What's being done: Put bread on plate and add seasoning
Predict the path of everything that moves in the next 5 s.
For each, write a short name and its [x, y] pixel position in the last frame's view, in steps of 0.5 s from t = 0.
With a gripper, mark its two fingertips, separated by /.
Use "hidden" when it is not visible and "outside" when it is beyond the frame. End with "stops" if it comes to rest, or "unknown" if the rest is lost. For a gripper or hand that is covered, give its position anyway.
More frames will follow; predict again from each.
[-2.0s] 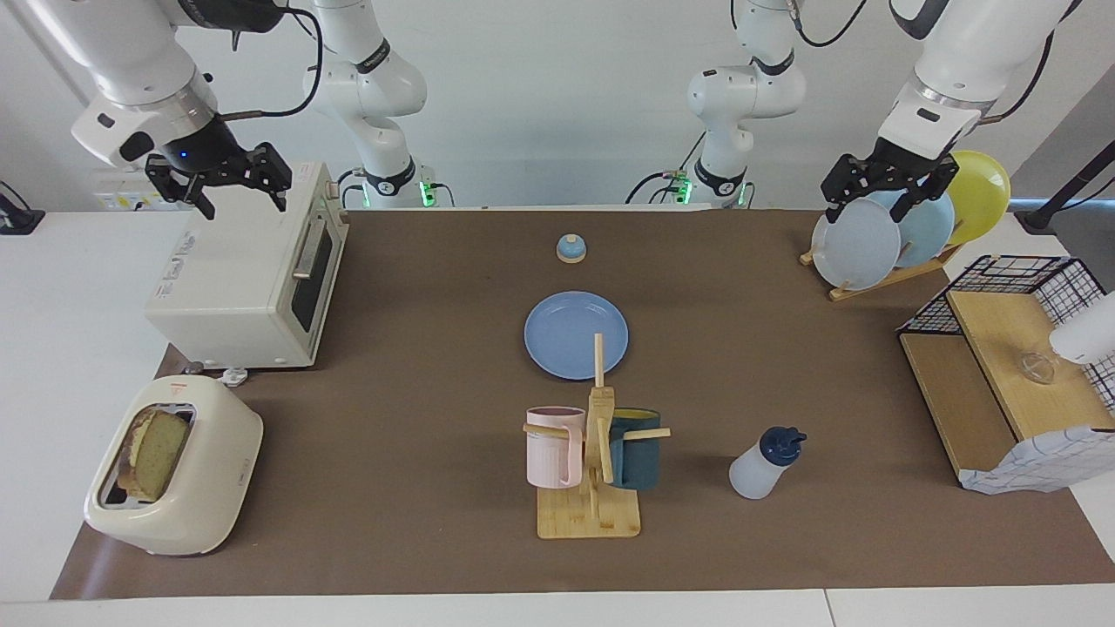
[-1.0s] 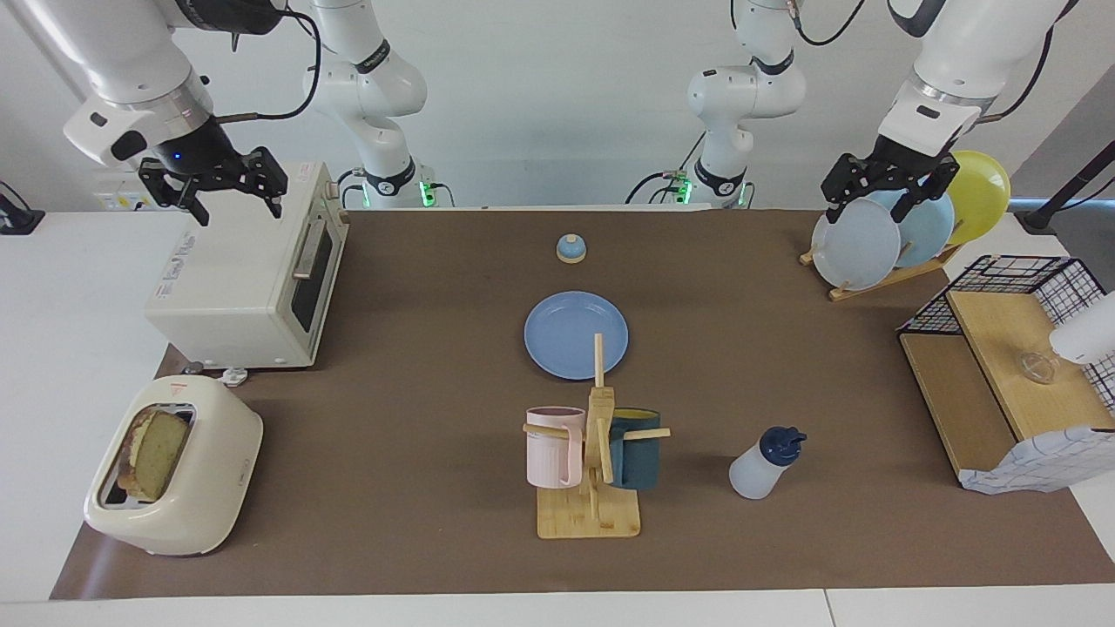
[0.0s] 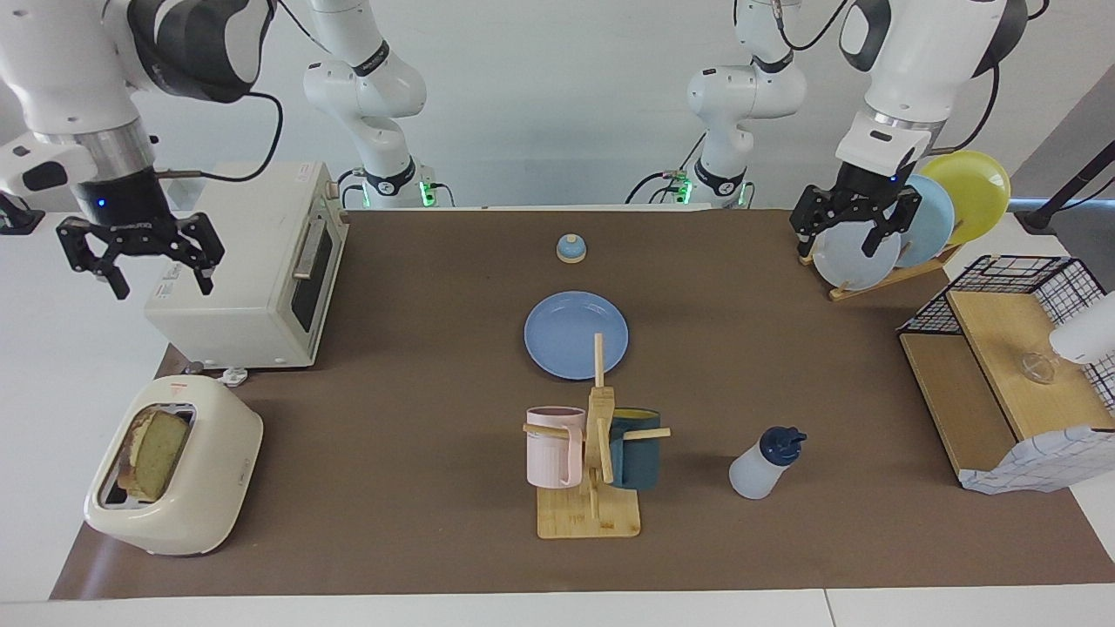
slice of bread: [153, 458] [153, 458] [153, 458] [153, 458] [153, 458] [149, 450] [227, 389] [336, 313] [433, 291] [510, 300] [580, 301]
robot's left gripper: [780, 288]/[838, 289] [745, 329]/[797, 332] [727, 370]/[776, 373] [726, 406]/[776, 409] [741, 434]/[793, 435] [743, 445]/[796, 446] [740, 454]/[793, 454] [741, 460]/[794, 460] [748, 465]/[802, 465] [746, 468]/[799, 468] [753, 474]/[795, 473]
robot's right gripper: [126, 361]/[204, 355] [104, 405]/[183, 399] [108, 420]/[173, 414] [111, 430]/[167, 425] [132, 433]/[150, 431] [124, 416]/[131, 415] [151, 334]/[158, 333] [306, 285]/[311, 284] [405, 268]/[410, 266] [485, 271]/[489, 270] [566, 279]/[569, 278]

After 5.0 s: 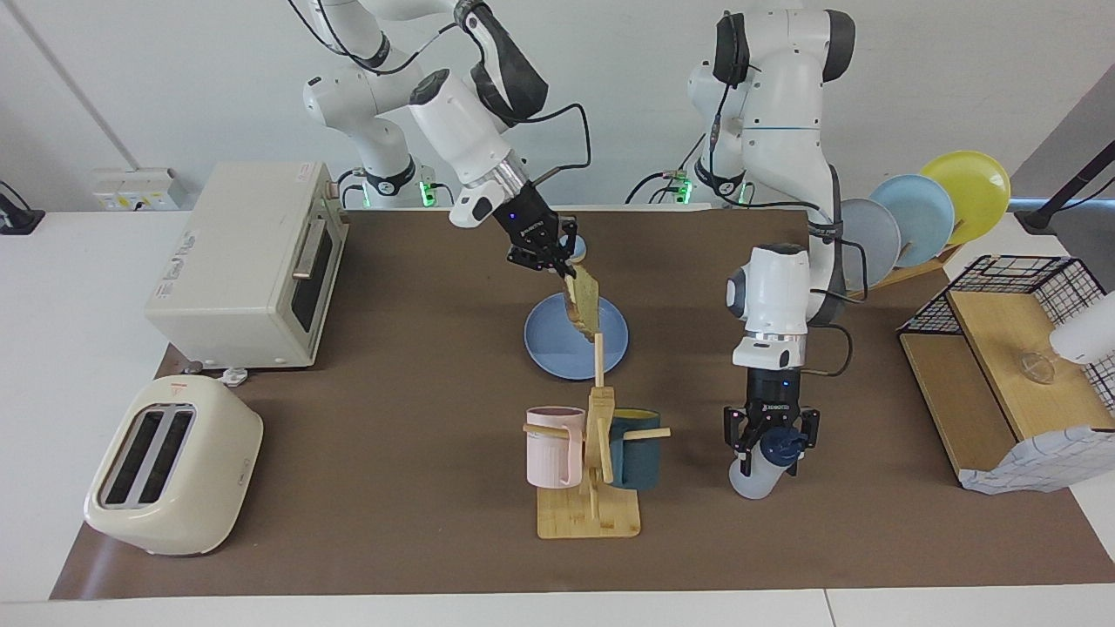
slice of bread: [582, 301] [589, 326] [584, 332] [578, 334] [572, 336] [566, 345] stops
squeeze bottle with blue cap: [763, 465] [773, 469] [789, 472] [800, 459] [797, 406] [783, 351] [760, 304] [735, 236] [719, 200] [703, 184] [693, 171]
robot's left gripper: [753, 474]/[796, 473] [769, 479]/[793, 478] [788, 483]/[812, 482] [799, 459]/[824, 458] [789, 421]/[815, 421] [772, 361]/[799, 364] [742, 300]/[770, 306] [722, 235]/[746, 247] [699, 194]/[717, 210] [682, 175]/[694, 194] [669, 168]/[679, 188]
robot's right gripper: [567, 280]/[570, 278] [573, 305]/[577, 304] [570, 314]/[573, 313] [553, 319]/[556, 317] [545, 321]/[556, 316] [522, 327]/[558, 312] [502, 337]/[544, 317] [465, 325]/[509, 303] [530, 258]/[577, 237] [546, 210]/[596, 187] [613, 173]/[655, 155]

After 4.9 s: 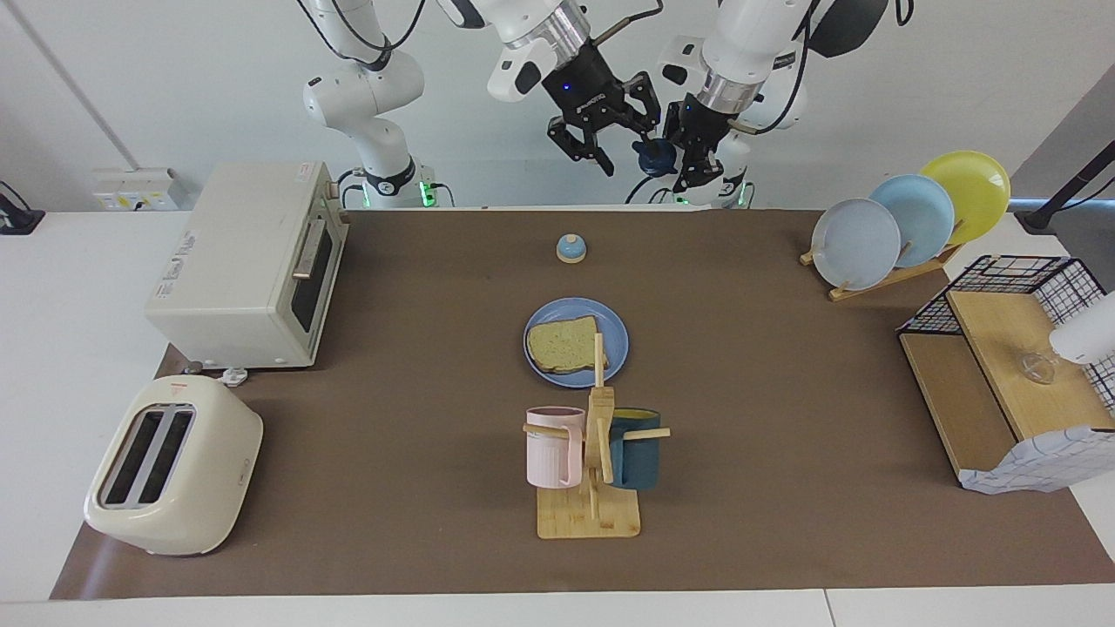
robot's right gripper: [609, 175]/[652, 157] [624, 170]/[653, 158] [625, 157]/[654, 146] [628, 152]/[651, 143] stops

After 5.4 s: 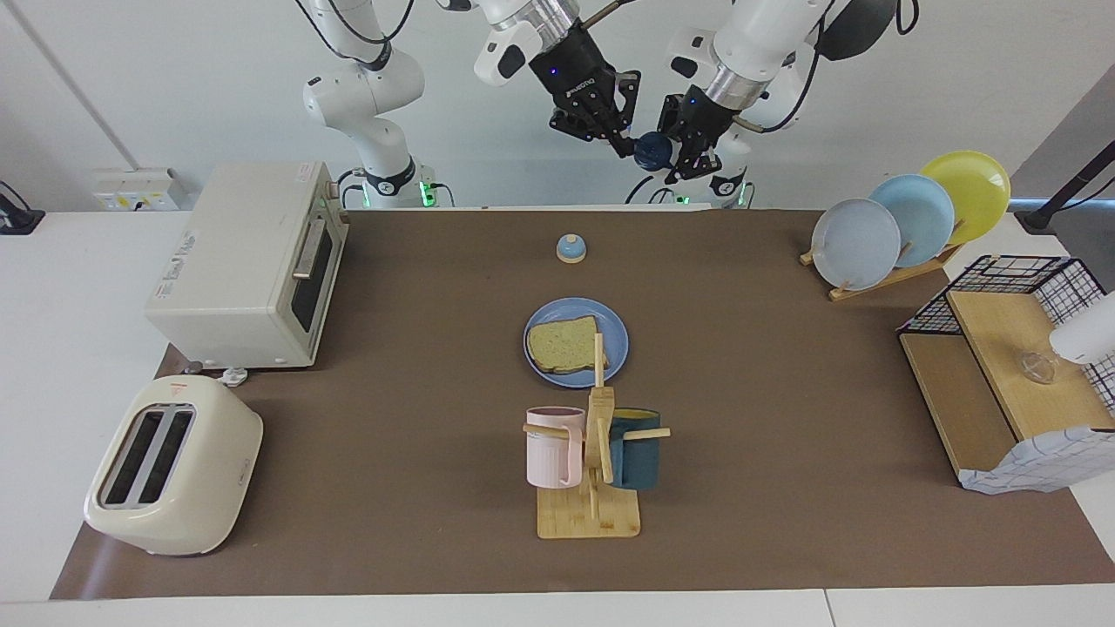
squeeze bottle with blue cap: [690, 165] [690, 165] [689, 165] [686, 167] [676, 179] [670, 191] [662, 202] [634, 218] [632, 239] [645, 262] [657, 283]
robot's left gripper: [662, 162]/[671, 179] [662, 163]/[671, 179] [661, 162]/[670, 179] [656, 165]/[666, 181] [657, 182]/[667, 195] [657, 199]/[667, 210] [636, 221]/[644, 231] [632, 228]/[637, 237] [637, 245]/[639, 253] [648, 261]/[648, 269] [665, 295]/[666, 304]
robot's right gripper: [625, 158]/[628, 157] [614, 164]/[634, 156] [534, 202]/[593, 181] [370, 243]/[431, 240] [277, 225]/[343, 228] [246, 206]/[312, 210] [237, 204]/[302, 209] [225, 214]/[290, 217] [218, 215]/[283, 218] stops

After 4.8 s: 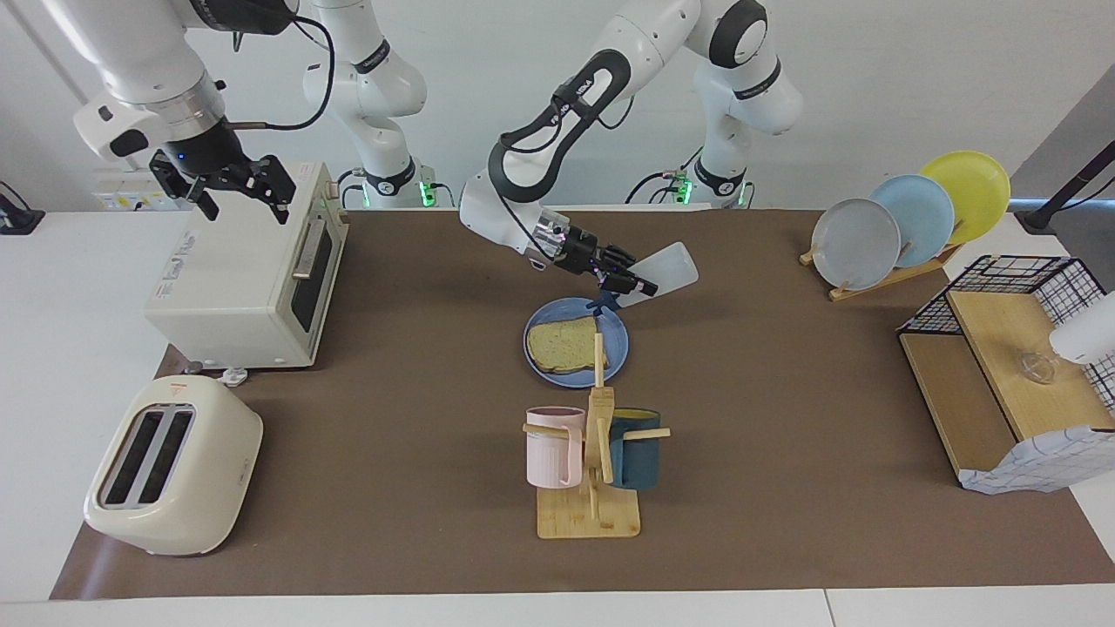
squeeze bottle with blue cap: [653, 277] [669, 298] [661, 300] [647, 291] [682, 314] [671, 311] [641, 291] [670, 302] [720, 326] [755, 310] [785, 303]
robot's left gripper: [657, 283]/[658, 291] [689, 320]/[692, 328] [669, 315]/[671, 323] [639, 292]/[639, 300] [694, 324]/[697, 333] [674, 320]/[676, 328] [634, 291]/[634, 299] [677, 313]/[681, 321] [719, 334]/[730, 340] [766, 307]/[784, 311] [801, 293]/[826, 296]

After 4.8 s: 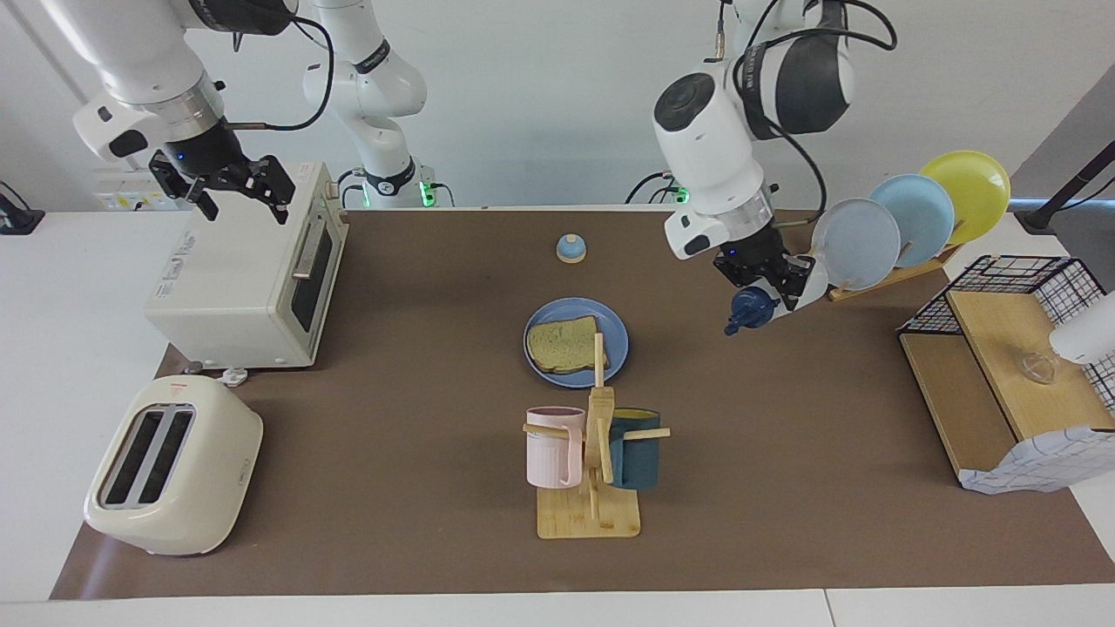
squeeze bottle with blue cap: [780, 293] [792, 320] [794, 338] [777, 378] [759, 405] [755, 417] [747, 420] stops
robot's left gripper: [784, 296]/[807, 298] [793, 319]/[818, 321] [792, 369]/[816, 370] [770, 392]/[792, 393] [758, 415]/[778, 417] [750, 428]/[770, 430] [743, 430]/[763, 432] [739, 430]/[762, 434] [732, 425]/[771, 431] [730, 421]/[776, 427] [727, 410]/[777, 417]

